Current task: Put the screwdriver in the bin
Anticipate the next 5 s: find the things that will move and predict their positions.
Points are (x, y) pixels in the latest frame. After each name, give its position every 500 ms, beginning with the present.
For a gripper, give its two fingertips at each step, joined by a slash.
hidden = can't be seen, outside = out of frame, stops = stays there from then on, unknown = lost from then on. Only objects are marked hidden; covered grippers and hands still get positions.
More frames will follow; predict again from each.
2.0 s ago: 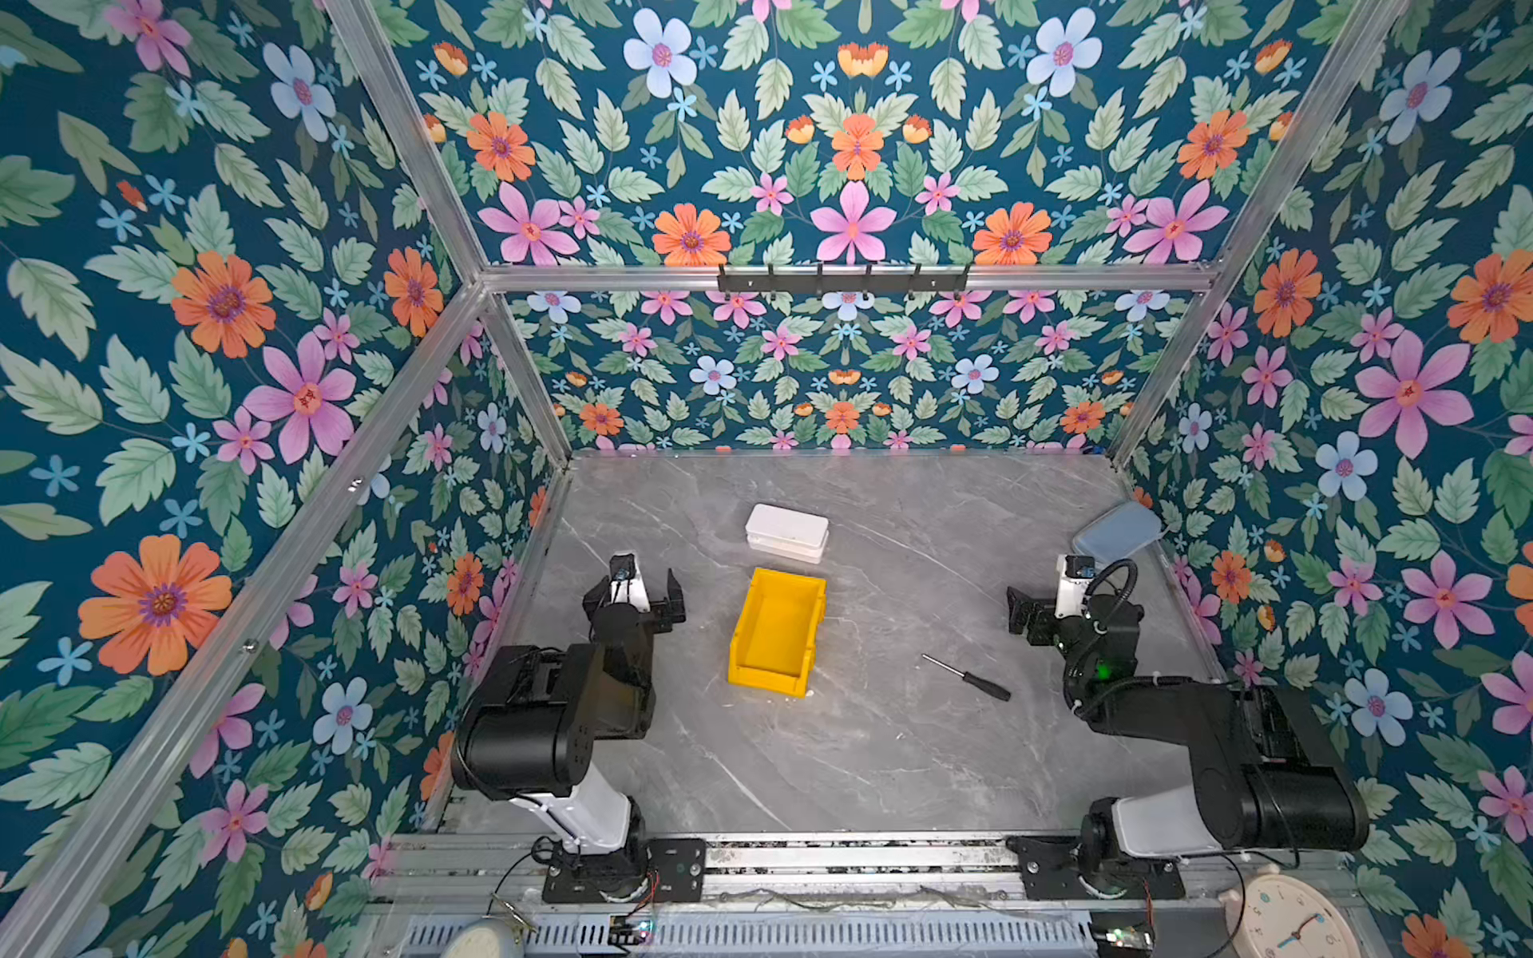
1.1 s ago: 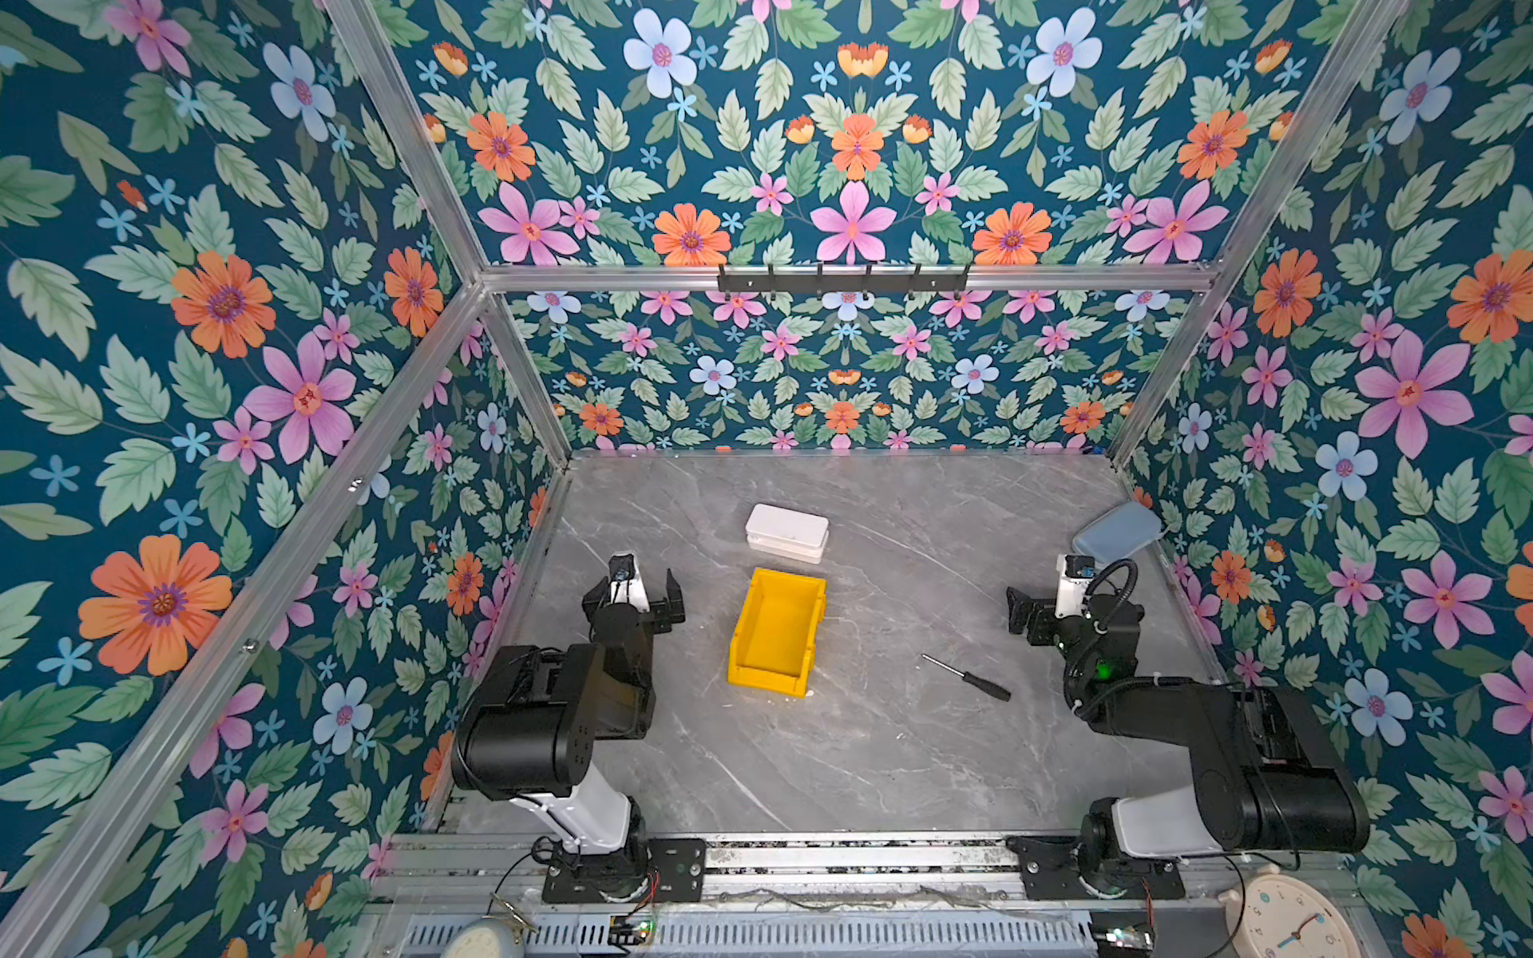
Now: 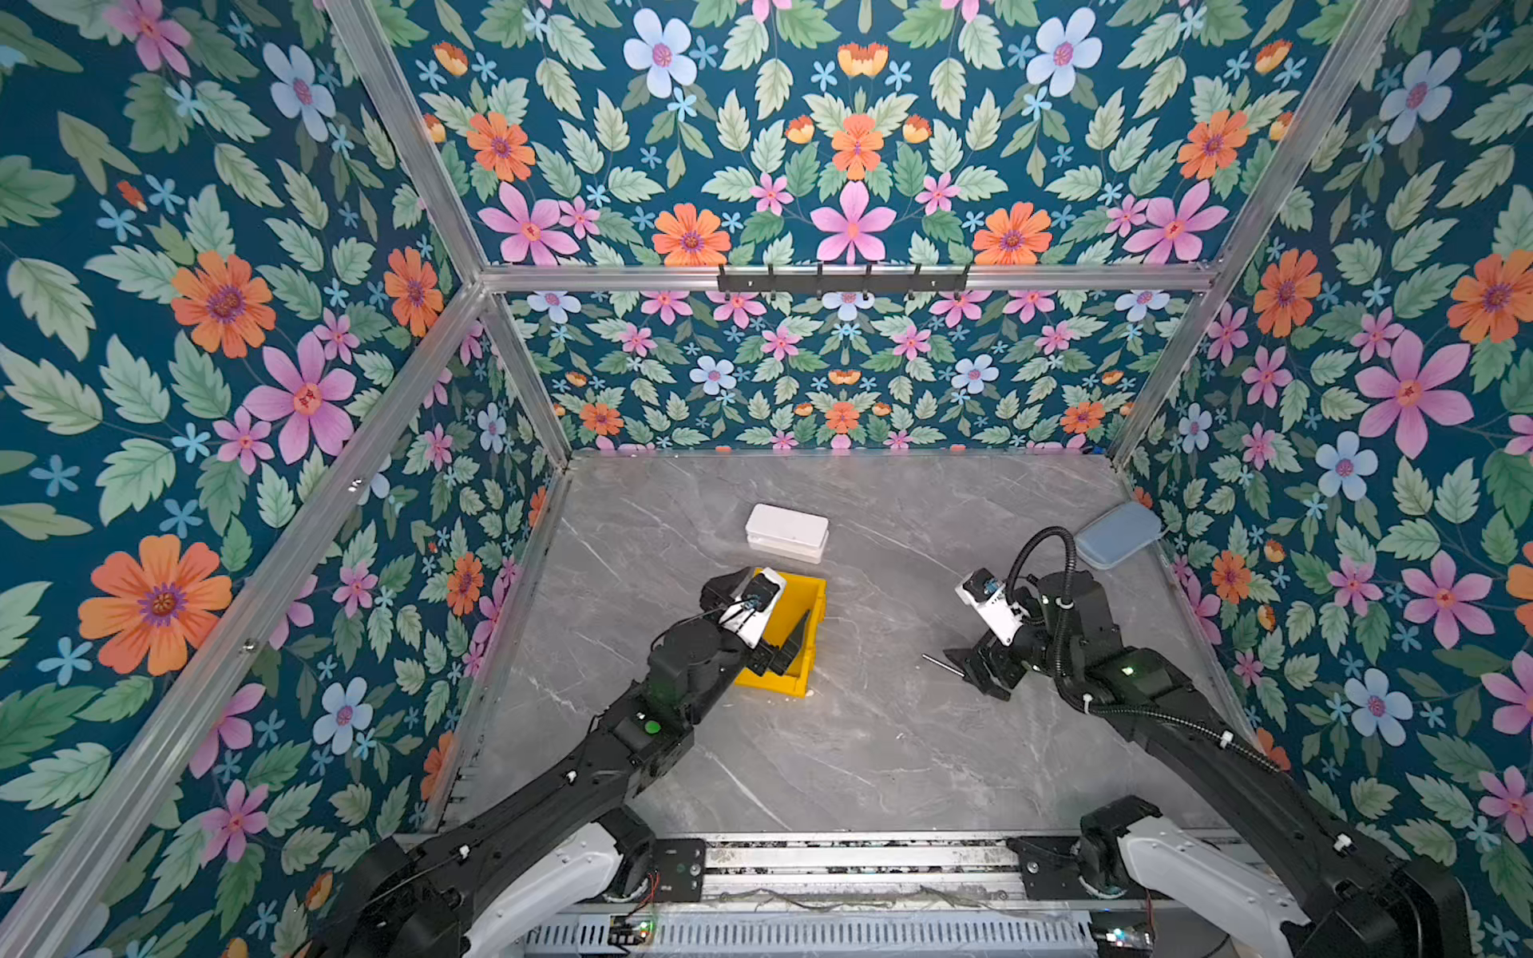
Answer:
black-handled screwdriver: (970, 678) (970, 678) (970, 678) (979, 682) (979, 675) (953, 639) (925, 592) (915, 580) stops
left gripper: (752, 577)/(810, 613) (807, 620)/(858, 671) (812, 627)/(862, 680) (812, 627)/(865, 678) (813, 621)/(863, 670) (817, 589)/(872, 625) (857, 570)/(905, 601) (886, 563)/(920, 584) (906, 571)/(920, 586) (917, 577)/(922, 587) (917, 579)/(922, 591)
right gripper: (944, 654)/(970, 611) (961, 690)/(977, 649) (965, 692)/(982, 659) (970, 688)/(984, 668) (968, 674)/(980, 669) (953, 647)/(963, 639) (927, 625)/(934, 613) (915, 618)/(922, 606) stops

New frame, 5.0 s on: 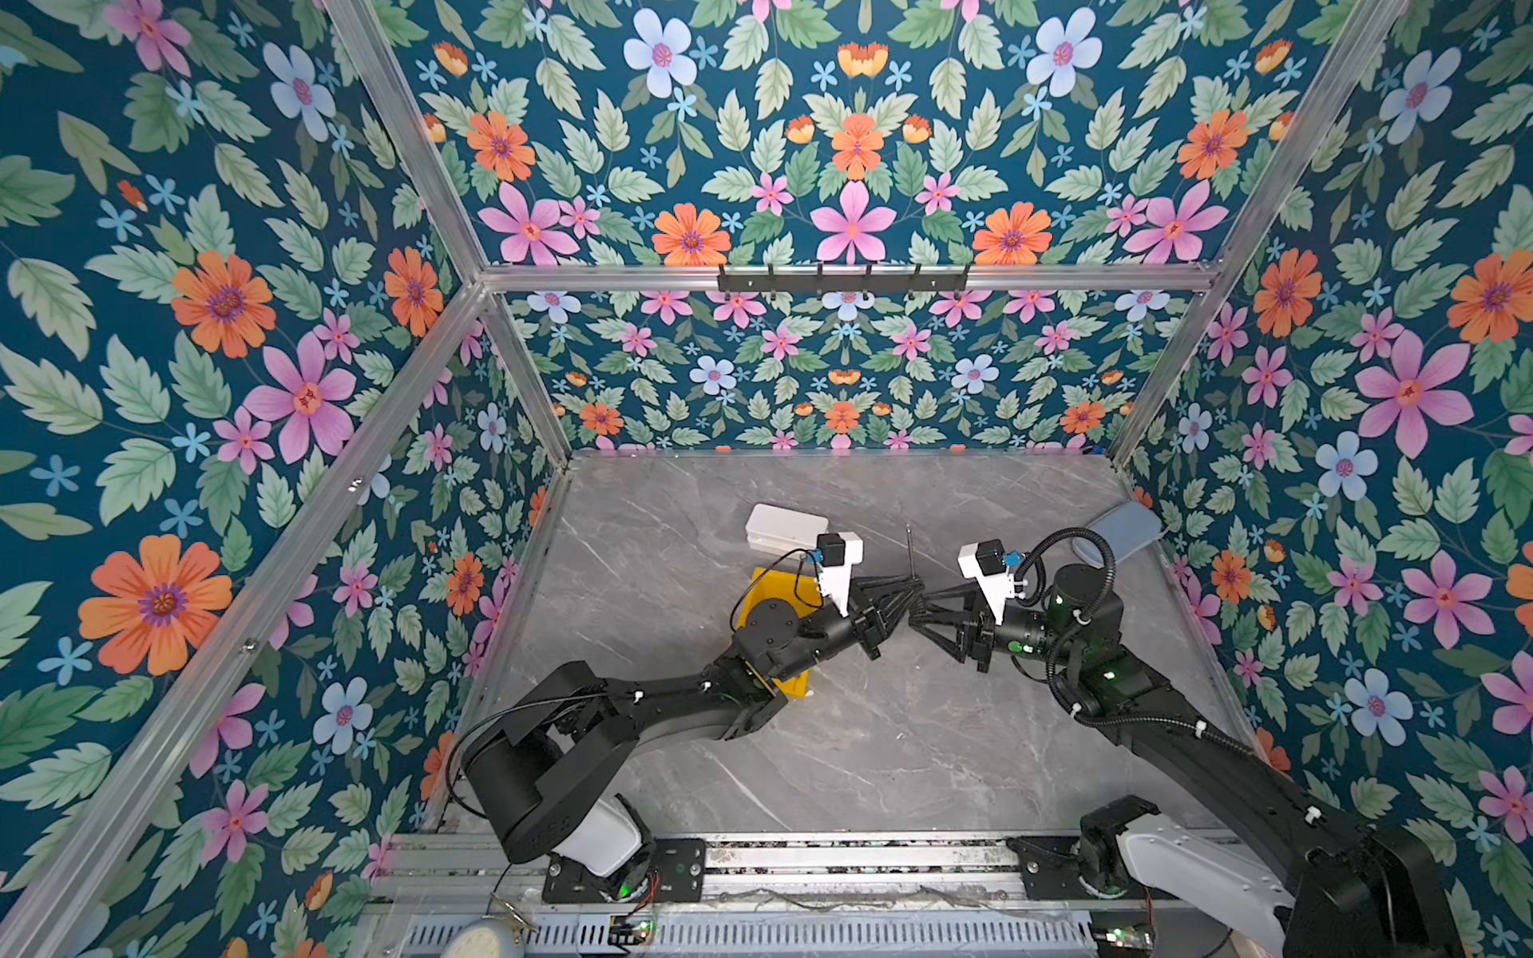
black-handled screwdriver: (913, 580) (843, 577) (790, 603) (787, 625) (783, 634) stops
left gripper: (917, 580)/(922, 592) (845, 579)/(850, 593) (785, 606)/(797, 611) (782, 627)/(795, 632) (779, 636)/(795, 641) (774, 622)/(799, 629) (767, 591)/(798, 594) (704, 570)/(748, 571) (613, 596)/(685, 592) (599, 587)/(668, 580) (594, 580)/(663, 570)
right gripper: (910, 625)/(922, 594) (894, 640)/(910, 587) (869, 648)/(886, 594) (867, 647)/(884, 593) (867, 647)/(884, 592) (869, 649)/(888, 592) (880, 643)/(905, 592) (940, 609)/(982, 575) (1016, 635)/(1006, 596) stops

